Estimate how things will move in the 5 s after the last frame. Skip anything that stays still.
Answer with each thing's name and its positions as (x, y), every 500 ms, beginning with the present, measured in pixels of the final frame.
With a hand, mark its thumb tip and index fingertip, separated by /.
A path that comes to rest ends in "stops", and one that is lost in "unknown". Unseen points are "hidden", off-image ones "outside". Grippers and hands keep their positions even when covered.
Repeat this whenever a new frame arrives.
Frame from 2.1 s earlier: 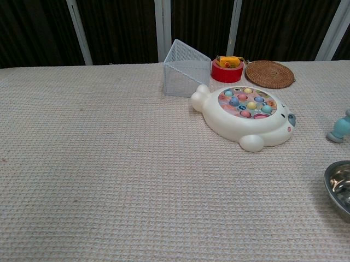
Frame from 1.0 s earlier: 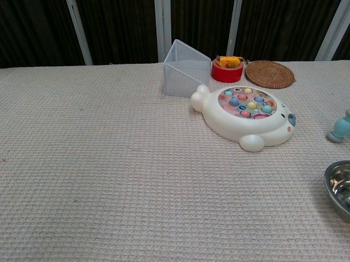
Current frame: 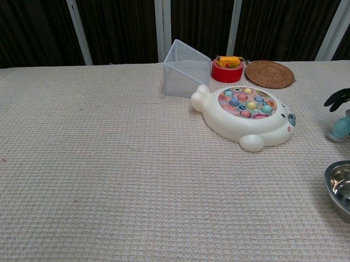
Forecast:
light blue toy hammer: (346, 128) (346, 128) (346, 128) (346, 128) (346, 128) (346, 127) (345, 126) (345, 125) (344, 116) (326, 100) (296, 81)
right robot hand: (349, 133)/(324, 105) (349, 136)/(335, 115) (349, 138)/(338, 119) (349, 137)/(340, 119) (349, 136)/(341, 120) (349, 135)/(342, 120) (346, 134)/(344, 120) (346, 134)/(345, 120) (345, 125)/(346, 110) (325, 107)/(327, 93) (295, 86)/(296, 74)

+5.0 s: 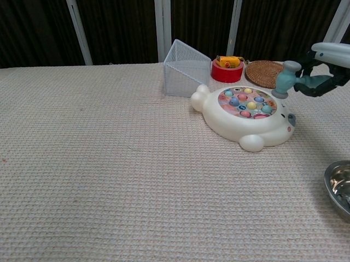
light blue toy hammer: (296, 81) (285, 91) (282, 90) (275, 84) (264, 87) (276, 88) (310, 90) (332, 102) (339, 113) (341, 119) (344, 123)
right robot hand: (295, 86)/(296, 74) (285, 95)/(284, 83) (283, 93)/(281, 82) (276, 88)/(274, 76) (266, 90)/(263, 79) (278, 93)/(275, 80) (311, 95)/(309, 82) (335, 107)/(332, 94) (342, 119)/(340, 106) (346, 126)/(343, 112) (349, 129)/(345, 115)

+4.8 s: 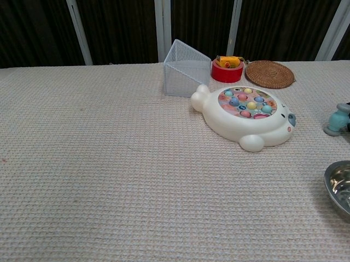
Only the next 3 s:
right robot hand: (348, 127)/(346, 113) (349, 131)/(344, 117) (349, 131)/(341, 118) (348, 130)/(337, 116) (345, 127)/(335, 112) (343, 128)/(330, 112) (349, 115)/(336, 90)

